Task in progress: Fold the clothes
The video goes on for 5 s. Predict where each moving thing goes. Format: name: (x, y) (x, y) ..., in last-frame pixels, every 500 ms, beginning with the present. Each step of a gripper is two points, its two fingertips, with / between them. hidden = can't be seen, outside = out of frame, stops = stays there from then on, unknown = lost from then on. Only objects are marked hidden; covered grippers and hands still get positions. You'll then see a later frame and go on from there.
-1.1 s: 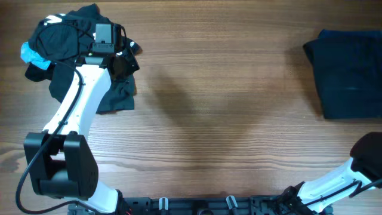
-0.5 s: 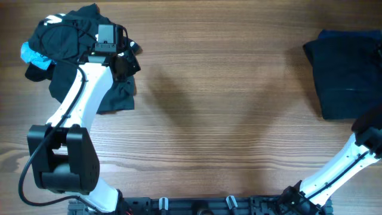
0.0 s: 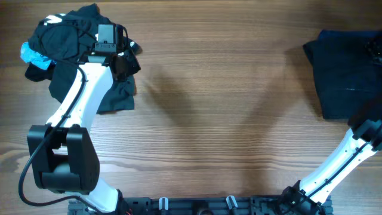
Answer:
robot's left gripper: (125, 69)/(133, 66) (124, 69)/(134, 66) (124, 69)/(134, 65) (123, 69)/(135, 65) (105, 54)/(130, 45) (96, 59)/(132, 58) (96, 60)/(132, 61) (96, 61)/(132, 61) (98, 71)/(133, 71) (86, 85)/(123, 88) (99, 106)/(133, 111)
robot's right gripper: (365, 47)/(366, 49) (379, 19)/outside (367, 47)/(367, 47) (371, 41)/(373, 44) outside outside outside stops

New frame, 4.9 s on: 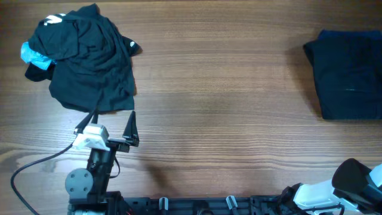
robot's left gripper: (98, 106)/(132, 111) (102, 108)/(134, 113) (106, 112)/(136, 116) stops
robot's right gripper: outside outside outside outside outside (309, 12)/(357, 2) (307, 56)/(348, 56) (277, 101)/(304, 102) (276, 108)/(302, 110) (271, 110)/(304, 108) (271, 111)/(304, 108)

